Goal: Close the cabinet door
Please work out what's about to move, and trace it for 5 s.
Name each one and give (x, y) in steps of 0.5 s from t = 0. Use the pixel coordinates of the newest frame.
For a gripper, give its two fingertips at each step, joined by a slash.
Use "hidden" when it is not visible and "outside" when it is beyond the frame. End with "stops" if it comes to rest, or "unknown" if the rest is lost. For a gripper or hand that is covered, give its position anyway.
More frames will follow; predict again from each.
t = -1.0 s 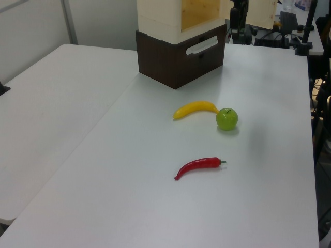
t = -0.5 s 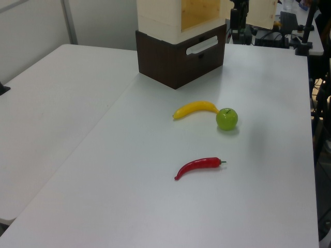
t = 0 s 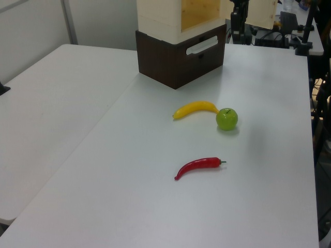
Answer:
cream cabinet door: (250, 9) (250, 9) (250, 9) (250, 9) (250, 9) (250, 9) (250, 9) (244, 11) (224, 13) (209, 12) (203, 11)
gripper: (241, 34)/(237, 41) (239, 39)/(239, 39) (241, 32)/(241, 32) outside outside outside outside outside (227, 1)/(227, 1) (204, 1)/(204, 1) outside

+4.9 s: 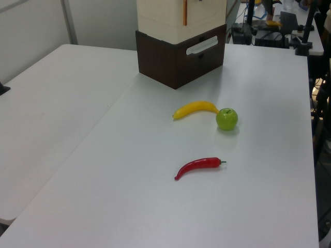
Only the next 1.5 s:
gripper: outside (199, 4)/(199, 4) (208, 29)/(208, 29) (219, 46)/(219, 46)

